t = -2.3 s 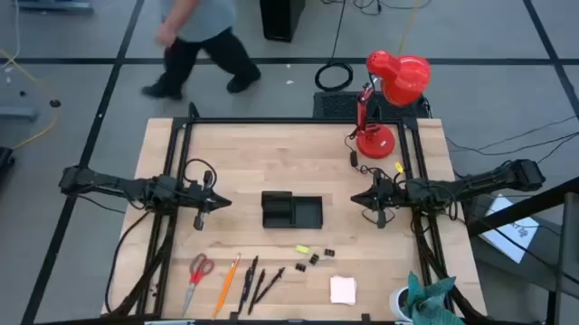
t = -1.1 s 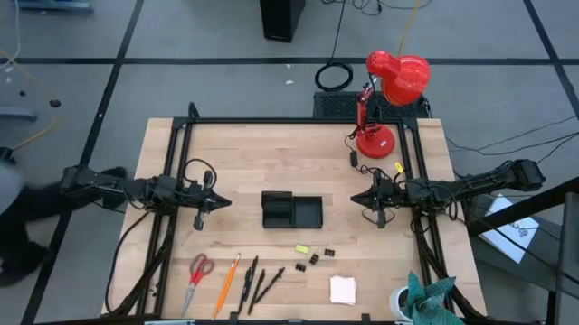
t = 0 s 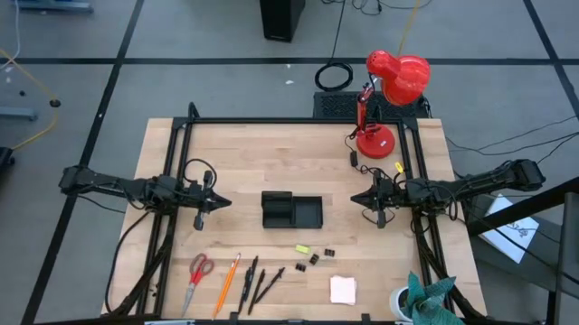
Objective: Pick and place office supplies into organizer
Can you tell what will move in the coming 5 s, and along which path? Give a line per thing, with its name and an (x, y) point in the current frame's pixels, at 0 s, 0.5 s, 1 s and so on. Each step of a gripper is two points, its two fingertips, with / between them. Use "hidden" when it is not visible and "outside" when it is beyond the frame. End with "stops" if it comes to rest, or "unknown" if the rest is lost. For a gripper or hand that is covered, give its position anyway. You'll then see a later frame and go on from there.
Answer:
robot's left gripper: (232, 203)/(232, 204) (232, 203)/(232, 204) (232, 203)/(232, 204) (232, 203)/(232, 204) (232, 203)/(232, 204) (232, 203)/(232, 204) (232, 203)/(232, 204) (232, 203)/(232, 204) (232, 203)/(232, 204) (231, 201)/(231, 202) (223, 191)/(223, 193)
robot's right gripper: (351, 199)/(351, 199) (351, 199)/(351, 199) (351, 199)/(351, 199) (351, 199)/(351, 199) (351, 199)/(351, 199) (351, 199)/(351, 199) (351, 199)/(351, 199) (351, 199)/(351, 199) (351, 199)/(351, 199) (351, 198)/(351, 198) (355, 186)/(355, 186)

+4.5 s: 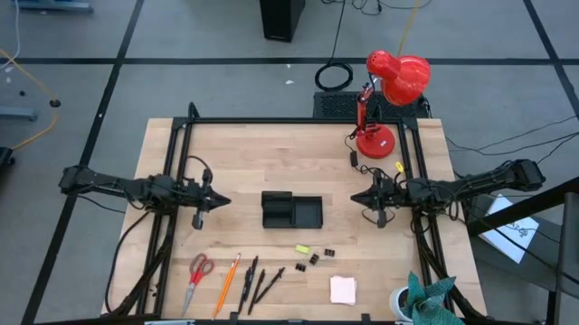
robot's left gripper: (231, 201)/(231, 202) (223, 191)/(223, 193) (225, 189)/(224, 190) (224, 175)/(224, 177) stops
robot's right gripper: (351, 198)/(351, 198) (355, 186)/(355, 186) (347, 203)/(347, 198) (327, 229)/(328, 212) (329, 251)/(331, 235) (324, 254)/(324, 239) (330, 268)/(329, 253) (328, 264)/(328, 250) (327, 260)/(328, 247) (328, 255)/(328, 252) (328, 253)/(328, 253)

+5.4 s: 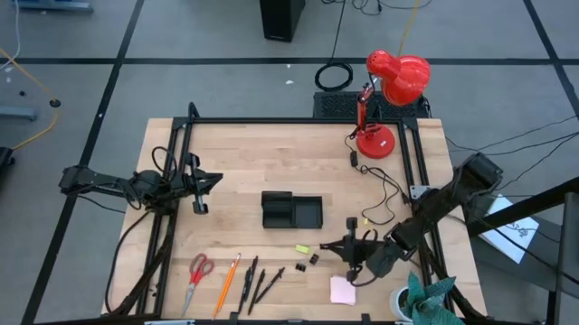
black binder clip: (325, 246) (309, 232) (294, 226) (280, 222) stops
robot's right gripper: (324, 245)/(324, 245) (310, 231)/(310, 231) (294, 223)/(294, 222) (278, 220)/(278, 220) (277, 220)/(277, 220) (280, 216)/(280, 216) (282, 216)/(282, 216) (282, 217)/(282, 216) (280, 219)/(281, 216) (292, 253)/(292, 248) (312, 263)/(311, 259)

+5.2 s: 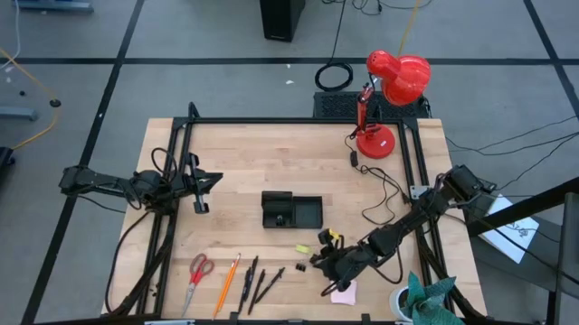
black binder clip: (314, 259) (314, 259) (314, 259) (314, 259) (314, 259) (311, 257) (295, 238) (282, 222) stops
robot's right gripper: (313, 266)/(312, 262) (318, 269)/(315, 260) (319, 263)/(316, 254) (316, 265)/(313, 258) (314, 264)/(313, 259) (310, 260)/(310, 260) (291, 231)/(291, 231) (281, 220)/(281, 220) (278, 219)/(278, 219) (282, 214)/(282, 213) (282, 215)/(282, 213)

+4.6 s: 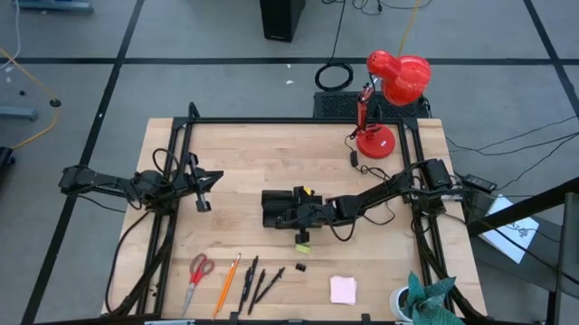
robot's right gripper: (282, 213)/(282, 213) (282, 215)/(282, 213) (281, 229)/(280, 222) (298, 257)/(297, 250) (301, 259)/(299, 251) (305, 268)/(304, 259) (303, 267)/(302, 253) (302, 269)/(300, 255) stops

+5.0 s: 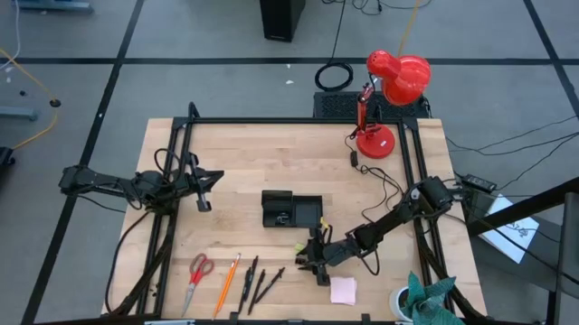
black binder clip: (299, 262) (299, 262) (299, 262) (294, 252) (287, 238) (278, 222) (277, 219) stops
robot's left gripper: (224, 172)/(225, 173) (225, 172)/(225, 173) (225, 172)/(225, 173) (225, 172)/(225, 173) (224, 171)/(225, 173) (225, 171)/(225, 172) (225, 171)/(225, 172) (224, 171)/(225, 172) (225, 171)/(225, 172) (225, 172)/(225, 174) (238, 193)/(238, 195)
robot's right gripper: (298, 269)/(296, 257) (297, 266)/(296, 258) (295, 263)/(295, 262) (292, 258)/(292, 258) (274, 227)/(274, 227) (274, 222)/(274, 222) (276, 216)/(276, 216) (278, 218)/(278, 218) (278, 222)/(278, 217) (278, 229)/(278, 225) (284, 223)/(284, 223)

